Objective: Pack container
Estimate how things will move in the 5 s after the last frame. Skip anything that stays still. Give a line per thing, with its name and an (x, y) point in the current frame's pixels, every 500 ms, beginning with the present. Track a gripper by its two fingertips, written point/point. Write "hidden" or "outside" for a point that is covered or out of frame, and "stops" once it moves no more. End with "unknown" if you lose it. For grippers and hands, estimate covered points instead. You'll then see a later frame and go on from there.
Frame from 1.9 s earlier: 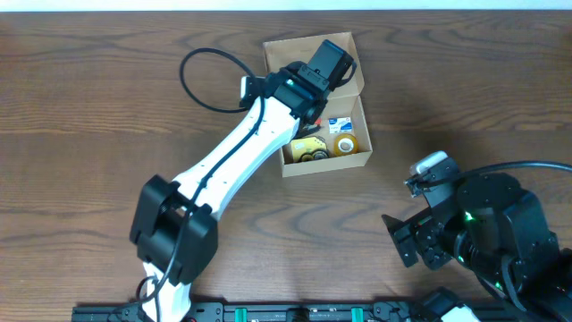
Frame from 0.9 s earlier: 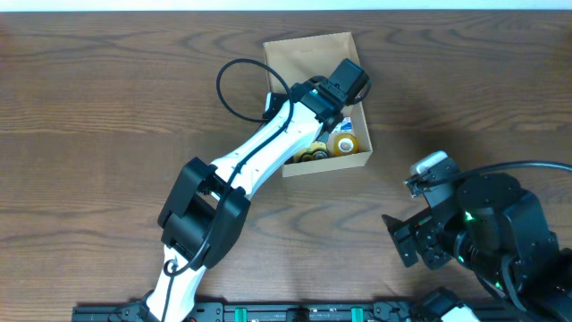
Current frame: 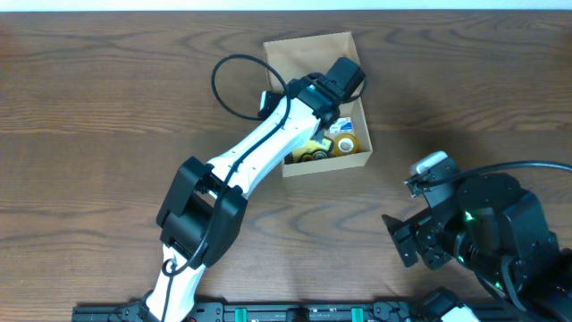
left gripper: (307, 143)/(315, 124) (306, 105)/(314, 87) (302, 111)/(313, 95) (264, 95)/(271, 78) (226, 79)/(229, 61) (190, 97)/(186, 83) (156, 166)/(143, 163) (193, 164)/(176, 157) (223, 149)/(204, 138) (240, 148)/(222, 134) (255, 149)/(236, 134)

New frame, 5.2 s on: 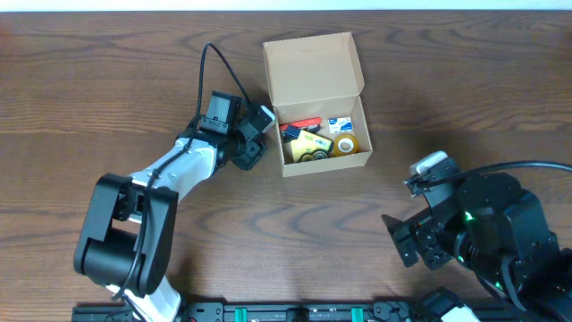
black pen: hidden hidden hidden (240, 138) (239, 139) (233, 139) (216, 135) hidden hidden hidden hidden
left gripper: (259, 148)/(240, 133) (253, 142)/(244, 136) (247, 138)/(241, 135) (240, 133)/(233, 131) (238, 133)/(231, 131) (236, 133)/(230, 132) (221, 129)/(215, 127) (215, 117)/(210, 113) (240, 124)/(237, 119) (271, 135)/(270, 130) (303, 147)/(303, 140)

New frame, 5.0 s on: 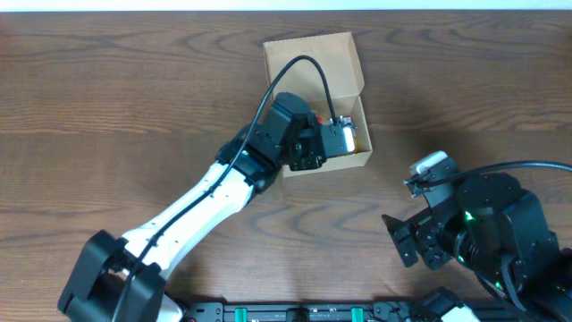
yellow highlighter with dark cap: hidden hidden hidden (308, 139) (308, 139) (308, 139) (308, 139) (308, 139) (308, 139) (303, 140) (294, 141)
cardboard box with hinged lid: (317, 106) (317, 106) (317, 106) (317, 106) (317, 106) (317, 106) (317, 106) (317, 106) (317, 106) (312, 106) (302, 107)
left gripper: (303, 147)/(303, 140) (305, 152)/(304, 144) (306, 149)/(302, 135) (295, 125)/(286, 112) (249, 114)/(238, 102) (202, 103)/(190, 92) (170, 102)/(156, 94) (167, 108)/(151, 103) (167, 109)/(151, 105) (169, 107)/(153, 104) (172, 106)/(156, 103)
right gripper: (382, 216)/(408, 265) (382, 216)/(408, 265) (382, 216)/(408, 265) (381, 214)/(406, 263) (373, 206)/(399, 257) (365, 198)/(391, 250) (376, 157)/(383, 180) (398, 128)/(399, 134) (382, 117)/(382, 122) (375, 113)/(375, 117) (380, 111)/(380, 115)

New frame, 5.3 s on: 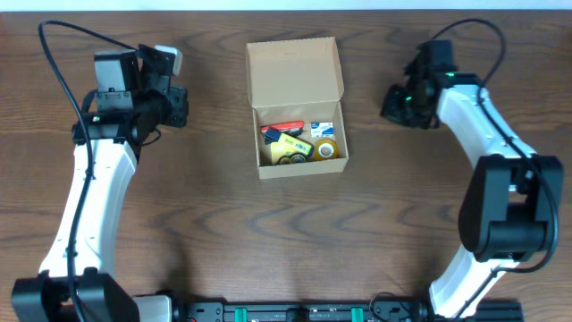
cardboard box with hinged lid: (297, 108) (297, 108) (297, 108) (297, 108) (296, 106) (297, 111) (299, 120) (300, 131) (301, 140) stops
left gripper: (173, 106)/(158, 103) (200, 89)/(191, 86) (226, 74)/(223, 71) (248, 71)/(247, 66) (246, 65)/(245, 61) (256, 50)/(255, 45) (263, 45)/(262, 40) (262, 51)/(261, 47) (260, 63)/(259, 59) (248, 101)/(248, 98) (262, 128)/(263, 124)
right gripper: (383, 109)/(383, 114) (363, 95)/(364, 99) (345, 80)/(346, 84) (341, 65)/(341, 70) (340, 62)/(341, 67) (344, 61)/(345, 66) (348, 74)/(349, 80) (350, 96)/(352, 100) (348, 112)/(350, 117) (329, 109)/(331, 114) (324, 134)/(325, 139)

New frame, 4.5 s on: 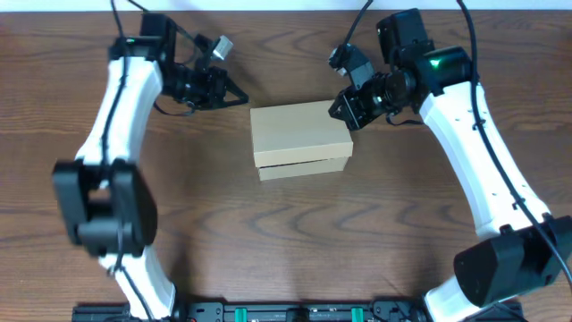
left gripper: (248, 101)/(248, 98) (262, 128)/(263, 124) (270, 145)/(272, 142) (268, 155)/(270, 151) (255, 150)/(258, 147) (208, 133)/(208, 129) (197, 134)/(197, 130) (192, 177)/(198, 159) (187, 229)/(198, 193) (194, 257)/(212, 216) (205, 278)/(230, 235)
right gripper: (329, 109)/(331, 114) (324, 134)/(325, 139) (325, 147)/(327, 151) (325, 150)/(327, 154) (347, 138)/(348, 143) (367, 145)/(368, 149) (347, 151)/(348, 156) (356, 173)/(360, 192) (374, 199)/(382, 235) (371, 213)/(382, 251) (363, 223)/(376, 260)

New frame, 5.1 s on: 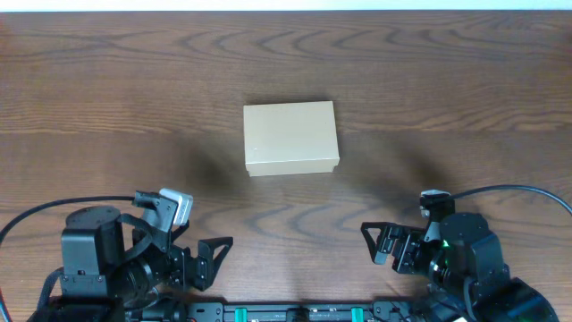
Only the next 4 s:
left gripper: (207, 283)/(233, 239) (198, 252)/(206, 203) (197, 238)/(194, 195) (196, 235)/(191, 192) stops
right gripper: (362, 225)/(375, 262) (362, 225)/(375, 262) (362, 225)/(375, 262) (362, 225)/(375, 262) (367, 221)/(377, 259) (374, 215)/(379, 256) (366, 216)/(372, 258) (360, 221)/(367, 261) (360, 221)/(367, 261)

